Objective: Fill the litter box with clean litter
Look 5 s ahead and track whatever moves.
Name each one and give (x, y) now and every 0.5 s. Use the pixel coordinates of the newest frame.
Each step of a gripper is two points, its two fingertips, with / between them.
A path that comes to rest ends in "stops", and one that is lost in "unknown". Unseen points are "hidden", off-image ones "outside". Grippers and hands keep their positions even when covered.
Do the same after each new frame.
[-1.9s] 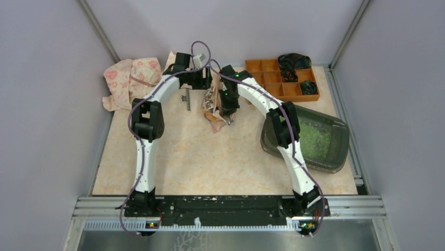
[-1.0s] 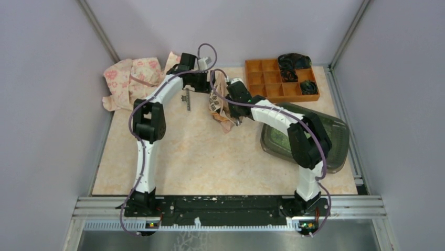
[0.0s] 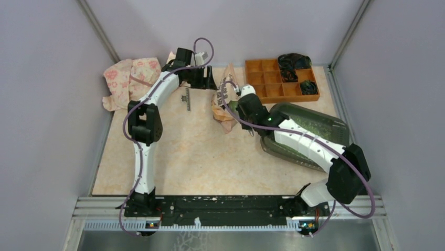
metal scoop: (236, 108) (247, 112) (267, 119) (289, 126) (290, 131) (287, 133) (287, 130) (287, 127) (281, 118) (265, 107) (255, 108)
robot's right gripper: (243, 120)/(245, 119) (253, 129)/(256, 128) (271, 135)/(274, 135) (291, 140)/(294, 141) (293, 139)/(296, 139) (290, 139)/(292, 139) (287, 137)/(290, 138) (291, 135)/(293, 137) (291, 119)/(293, 120) (269, 118)/(272, 118) (259, 119)/(261, 119)

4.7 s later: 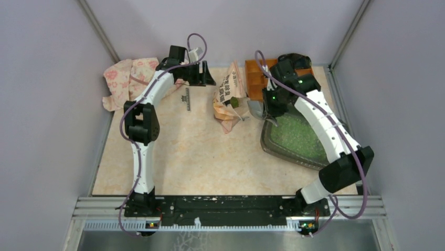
metal scoop: (258, 108) (251, 108) (245, 107) (238, 107) hidden hidden hidden hidden hidden hidden (231, 106)
robot's right gripper: (265, 118)/(267, 118) (253, 117)/(256, 117) (252, 114)/(255, 113) (245, 114)/(248, 113) (237, 116)/(239, 116) (236, 118)/(239, 117) (232, 116)/(234, 116) (230, 112)/(232, 112) (229, 109)/(232, 108) (231, 108)/(234, 107) (232, 98)/(233, 98)

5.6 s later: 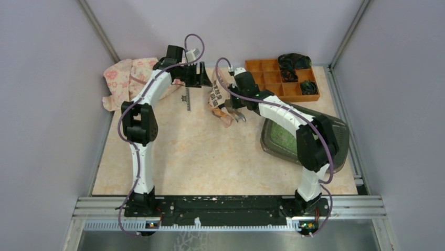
robot's right gripper: (231, 103)/(231, 103) (231, 110)/(234, 109) (236, 112)/(239, 111) (233, 117)/(238, 115) (231, 112)/(233, 111) (230, 113)/(232, 112) (229, 108)/(231, 107) (232, 94)/(233, 94) (229, 100)/(231, 100) (230, 108)/(234, 107) (229, 110)/(233, 110)

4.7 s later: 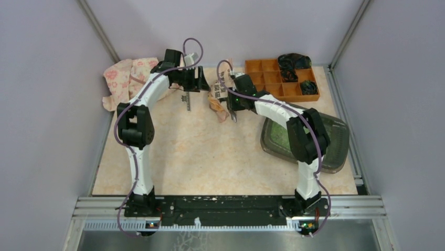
metal scoop: (230, 103) hidden hidden hidden (231, 103) (234, 106) (241, 111) (264, 115) (282, 121) (287, 130) (285, 126)
robot's left gripper: (201, 91)/(211, 90) (201, 91)/(210, 90) (200, 90)/(210, 89) (200, 90)/(210, 89) (200, 84)/(211, 82) (200, 81)/(211, 79) (200, 80)/(211, 78) (203, 79)/(212, 77) (205, 79)/(214, 77) (202, 80)/(210, 77) (198, 81)/(207, 77)
robot's right gripper: (228, 108)/(232, 107) (228, 110)/(232, 110) (226, 110)/(228, 109) (228, 111)/(230, 111) (231, 109)/(234, 109) (234, 114)/(237, 114) (246, 128)/(249, 128) (266, 131)/(269, 131) (289, 137)/(293, 138) (287, 140)/(289, 142) (285, 135)/(287, 137)

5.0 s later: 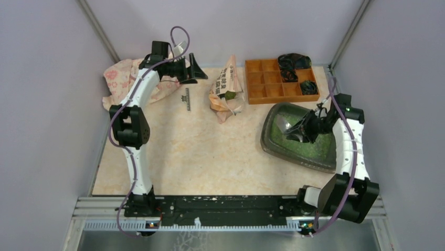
metal scoop: (284, 125) (282, 133) (293, 114) (277, 107) (242, 108) (233, 99) (229, 105) hidden hidden hidden hidden
robot's left gripper: (197, 82)/(207, 77) (193, 80)/(201, 75) (193, 79)/(200, 73) (192, 79)/(200, 74) (198, 78)/(208, 73) (202, 82)/(213, 77) (209, 79)/(220, 75) (213, 78)/(225, 75) (216, 82)/(228, 80) (214, 84)/(226, 83) (210, 82)/(223, 81)
robot's right gripper: (285, 134)/(287, 137) (279, 140)/(280, 143) (292, 129)/(293, 132) (267, 130)/(271, 130) (249, 118)/(253, 118) (238, 105)/(241, 105) (232, 113)/(235, 113) (229, 112)/(232, 113) (226, 107)/(229, 108) (224, 109)/(227, 109) (229, 108)/(232, 107)

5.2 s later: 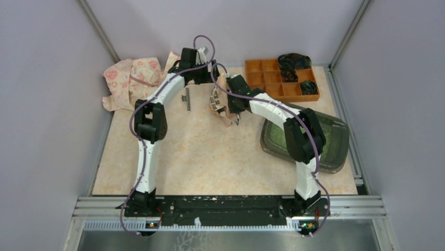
peach printed litter bag: (223, 101) (223, 108) (226, 118) (227, 125) (226, 129) (225, 125) (226, 123) (226, 122) (227, 120) (229, 118) (229, 117)
metal scoop: hidden hidden hidden hidden hidden hidden hidden hidden (252, 128) (272, 124) (295, 127)
robot's left gripper: (210, 82)/(223, 81) (208, 82)/(222, 81) (208, 82)/(221, 81) (215, 93)/(225, 94) (216, 112)/(220, 113) (211, 86)/(218, 88) (206, 84)/(214, 87) (206, 89)/(214, 91) (207, 87)/(215, 89) (209, 89)/(217, 90) (212, 86)/(218, 87)
robot's right gripper: (231, 110)/(234, 109) (228, 119)/(230, 119) (235, 126)/(238, 126) (236, 131)/(239, 130) (232, 132)/(235, 132) (237, 132)/(240, 131) (244, 134)/(246, 133) (250, 137)/(253, 135) (262, 142)/(266, 140) (279, 142)/(283, 141) (300, 142)/(304, 143)

